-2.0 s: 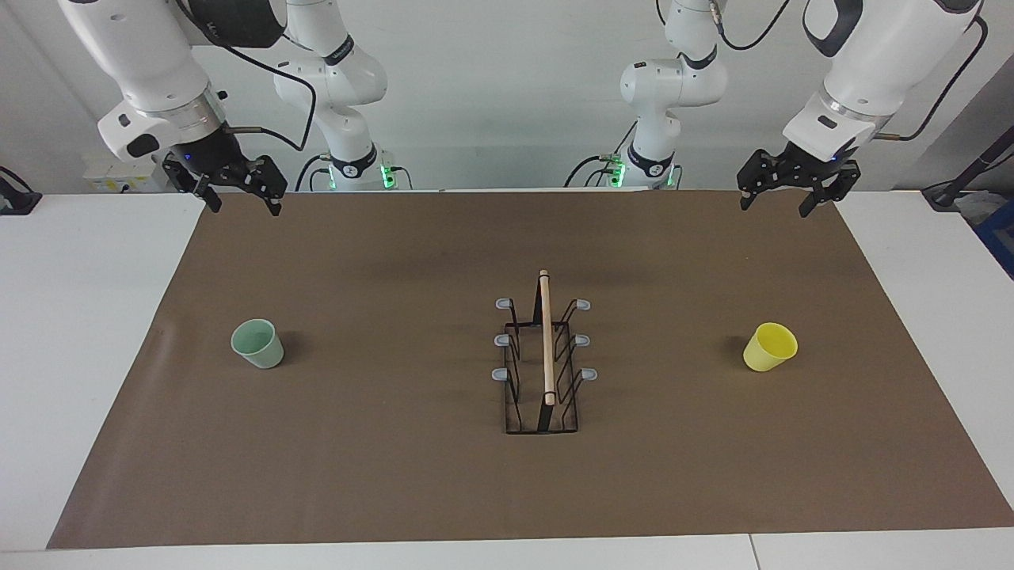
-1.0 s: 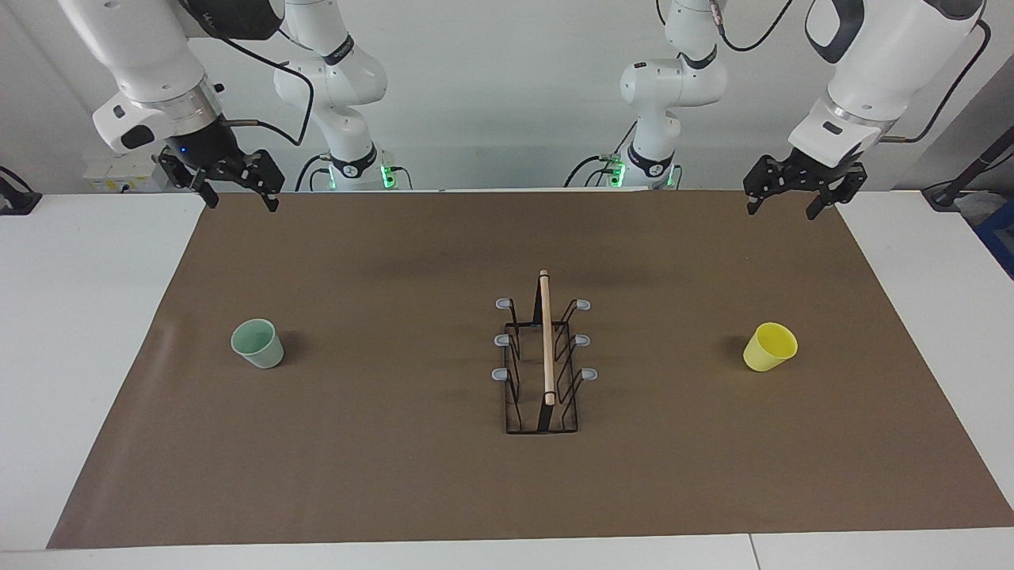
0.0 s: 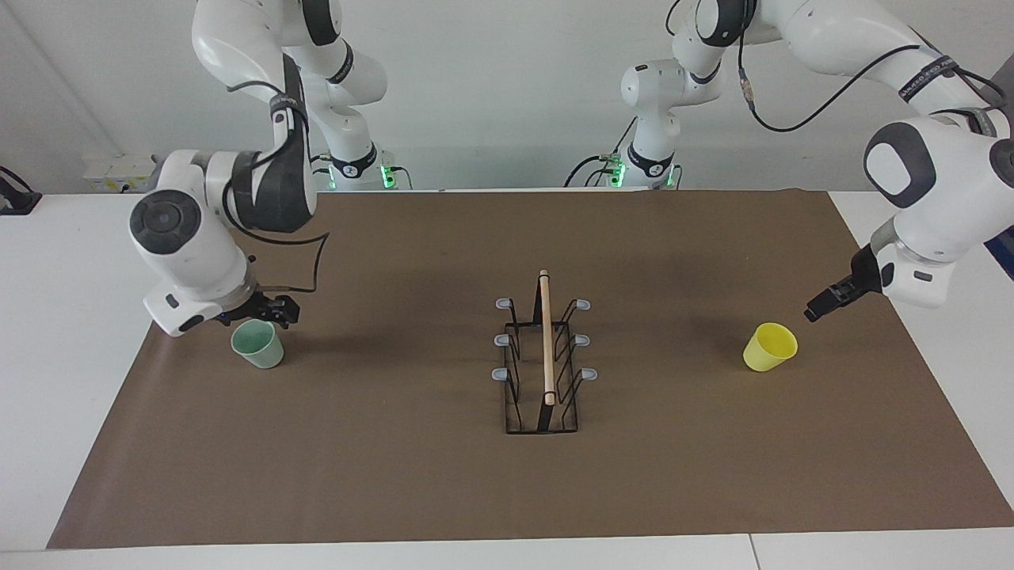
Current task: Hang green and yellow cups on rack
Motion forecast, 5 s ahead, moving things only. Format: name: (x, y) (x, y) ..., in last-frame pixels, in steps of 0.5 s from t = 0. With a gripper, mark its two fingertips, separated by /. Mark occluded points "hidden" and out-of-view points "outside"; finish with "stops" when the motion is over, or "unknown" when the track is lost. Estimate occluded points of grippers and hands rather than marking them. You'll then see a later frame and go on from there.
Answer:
green cup: (258, 344) (258, 344) (258, 344) (258, 344) (258, 344) (257, 343) (255, 340) (283, 334) (323, 325) (362, 303) (384, 278)
yellow cup: (768, 347) (768, 347) (768, 347) (768, 347) (768, 347) (766, 348) (762, 348) (771, 337) (772, 306) (742, 280) (697, 274)
robot's left gripper: (813, 316)/(850, 297) (836, 367)/(842, 328) (845, 378)/(829, 335) (823, 375)/(798, 335) (790, 368)/(763, 331) (775, 381)/(745, 345) (761, 374)/(740, 347) (778, 366)/(758, 341) (777, 333)/(767, 310) (746, 303)/(748, 283) (681, 297)/(701, 280)
robot's right gripper: (230, 320)/(284, 323) (255, 373)/(304, 356) (265, 376)/(294, 340) (280, 373)/(293, 333) (260, 371)/(272, 331) (255, 364)/(262, 333) (249, 362)/(259, 335) (282, 356)/(302, 333) (306, 339)/(336, 318) (357, 319)/(387, 293) (386, 300)/(410, 266)

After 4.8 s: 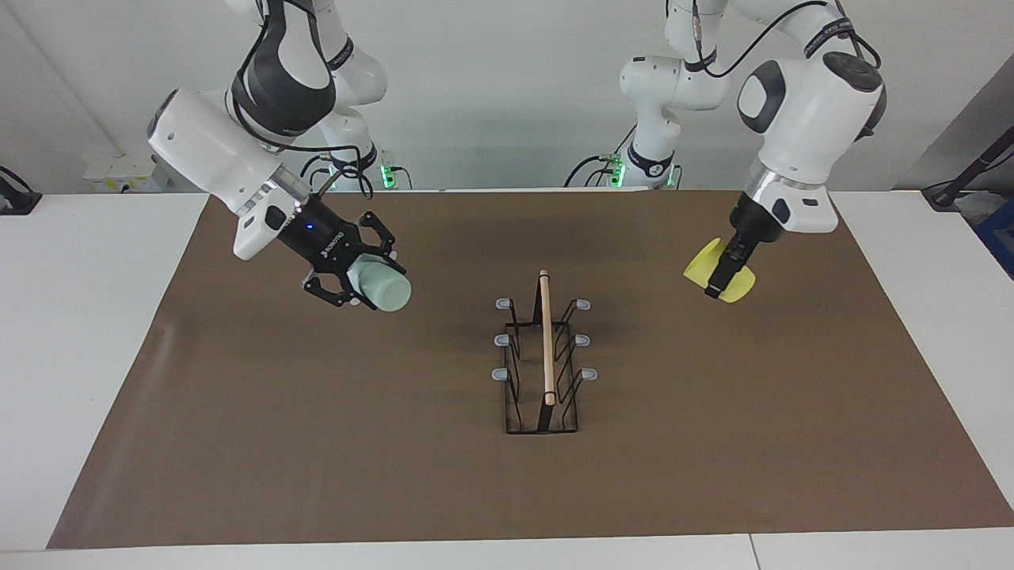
green cup: (379, 283) (392, 270) (447, 269) (473, 277) (492, 288) (501, 297) (501, 305) (503, 312) stops
yellow cup: (719, 271) (666, 279) (622, 283) (607, 293) (595, 298) (582, 307) (575, 317) stops
robot's left gripper: (710, 296)/(723, 278) (647, 298)/(673, 285) (606, 304)/(635, 291) (600, 315)/(629, 301) (582, 323)/(609, 308) (575, 321)/(611, 299) (587, 313)/(626, 290) (603, 303)/(648, 284) (646, 287)/(697, 278) (707, 259)/(758, 260) (760, 226)/(814, 232)
robot's right gripper: (376, 306)/(402, 275) (391, 293)/(414, 258) (444, 290)/(463, 256) (473, 296)/(490, 263) (490, 302)/(506, 268) (494, 313)/(510, 281) (495, 321)/(512, 290) (494, 327)/(517, 285) (459, 331)/(488, 292) (345, 342)/(377, 307) (285, 350)/(313, 314)

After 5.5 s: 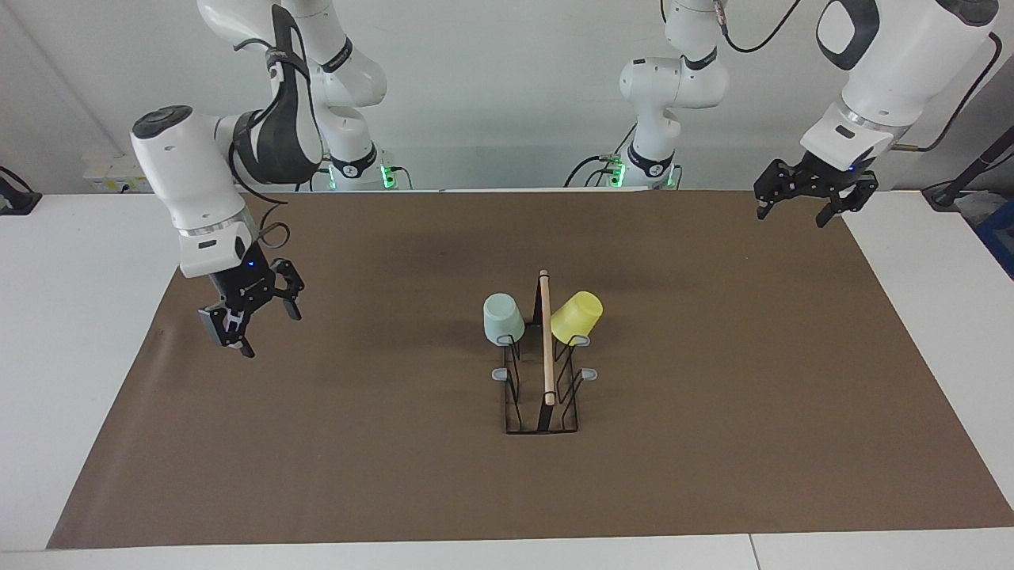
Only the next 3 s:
robot's left gripper: (764, 215)/(819, 222) (755, 208)/(809, 215) (744, 205)/(799, 212) (749, 205)/(804, 211) stops
robot's right gripper: (251, 354)/(294, 320) (253, 330)/(309, 313) (206, 256)/(264, 256) (186, 224)/(241, 226) (186, 220)/(240, 222) (188, 220)/(243, 222) (191, 205)/(247, 207)

